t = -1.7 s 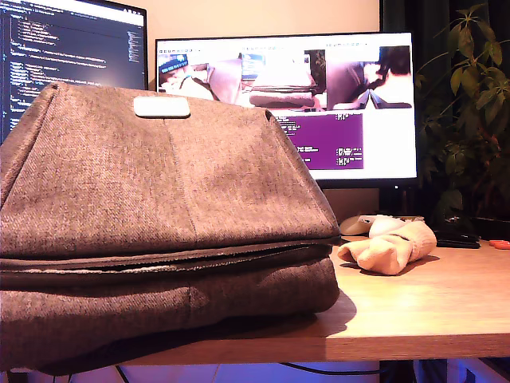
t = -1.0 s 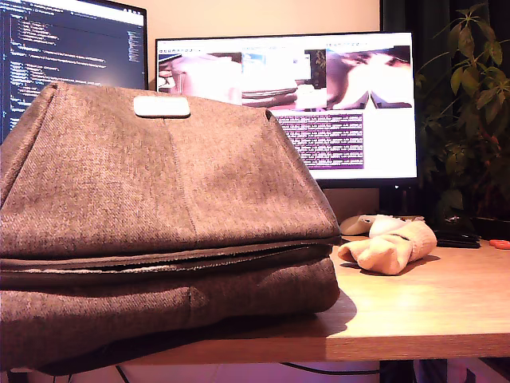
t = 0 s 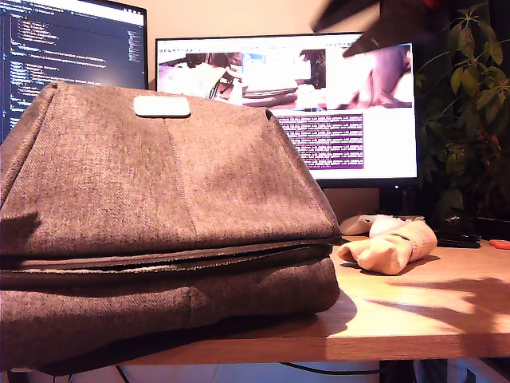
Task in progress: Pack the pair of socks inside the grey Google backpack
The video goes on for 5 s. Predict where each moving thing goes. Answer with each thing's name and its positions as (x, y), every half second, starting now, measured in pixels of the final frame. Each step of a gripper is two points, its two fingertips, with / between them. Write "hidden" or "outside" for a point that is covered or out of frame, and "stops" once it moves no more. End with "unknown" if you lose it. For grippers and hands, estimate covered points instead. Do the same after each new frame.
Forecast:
grey backpack: (161, 223) (158, 221) (155, 219) (148, 204) (140, 184) (140, 183) (141, 183) (141, 184) (140, 184) (143, 178) (149, 172)
left gripper: outside outside outside outside outside outside (211, 105)/(189, 79) (224, 132)/(196, 109) (221, 145)/(194, 120) (201, 115)/(179, 93) (189, 79)/(169, 59)
right gripper: (312, 31)/(343, 56) (284, 66)/(305, 83) (255, 101)/(266, 109) (233, 89)/(237, 91) (226, 37)/(230, 39) (226, 35)/(230, 37) (227, 36)/(231, 38) (227, 37)/(231, 39) (227, 36)/(231, 39) (228, 29)/(232, 32) (231, 22)/(240, 27)

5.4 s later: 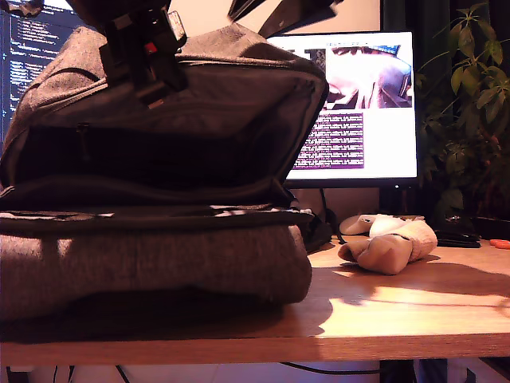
grey backpack: (151, 176) (145, 160) (145, 159) (144, 157) (145, 159) (145, 160) (145, 160) (145, 160) (145, 160) (145, 160) (152, 152)
beige pair of socks: (390, 248) (390, 248) (390, 248) (390, 248) (390, 248) (390, 248) (390, 248) (388, 249) (384, 235) (392, 156) (388, 107)
left gripper: (186, 87)/(167, 65) (168, 54)/(153, 35) (166, 50)/(151, 31) (163, 45)/(149, 27) (164, 47)/(151, 29) (165, 48)/(151, 30) (165, 48)/(151, 30) (165, 48)/(151, 30) (165, 48)/(151, 30) (165, 48)/(151, 30) outside
right gripper: (230, 22)/(258, 38) outside outside (380, 172)/(446, 180) (400, 191)/(451, 196) (400, 221)/(443, 221) (408, 228)/(432, 227) (415, 228)/(423, 227) (414, 210)/(422, 210) (422, 125)/(429, 126) (423, 72)/(430, 74)

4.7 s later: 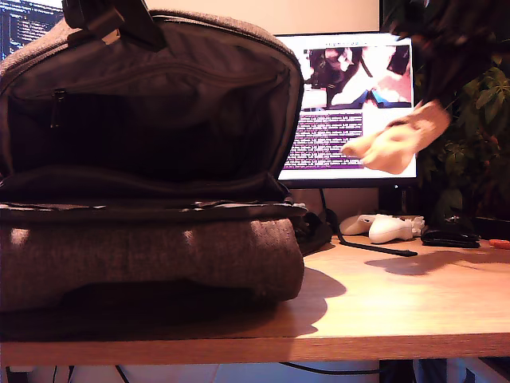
grey backpack: (145, 160) (156, 146) (165, 134) (169, 124) (172, 134) (170, 131) (167, 121) (165, 118) (165, 119) (165, 119) (163, 115)
beige pair of socks: (398, 140) (382, 86) (341, 38) (235, 55) (148, 98) (179, 95) (168, 81) (154, 74) (150, 72) (146, 72) (142, 72)
right gripper: (428, 105)/(435, 107) (420, 49)/(427, 52) outside outside (205, 76)/(212, 80) (220, 81)/(228, 85) (210, 78)/(227, 87) (233, 75)/(255, 77) (251, 75)/(274, 67) (195, 70)/(220, 70) (145, 66)/(165, 73)

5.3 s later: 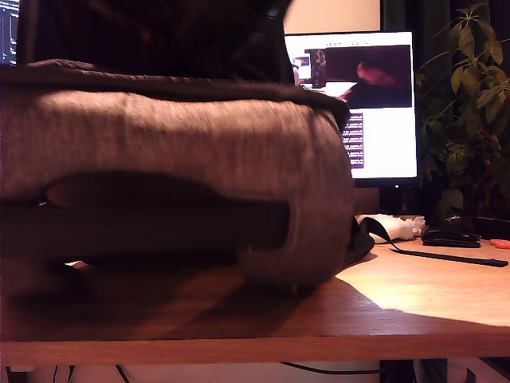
grey backpack: (159, 109) (159, 113) (158, 117) (158, 121) (172, 152) (169, 173) (172, 191) (170, 201) (170, 208) (171, 214) (171, 219)
beige pair of socks: hidden hidden (139, 106) hidden (150, 142) (152, 156) (154, 170) (153, 177) hidden hidden hidden
left gripper: outside outside outside outside outside (188, 52)/(180, 38) (192, 93)/(187, 78) (183, 97)/(183, 82) outside outside outside
right gripper: (135, 76)/(151, 80) (134, 68)/(146, 72) (132, 60)/(141, 64) (283, 49)/(288, 53) outside outside outside outside outside outside outside

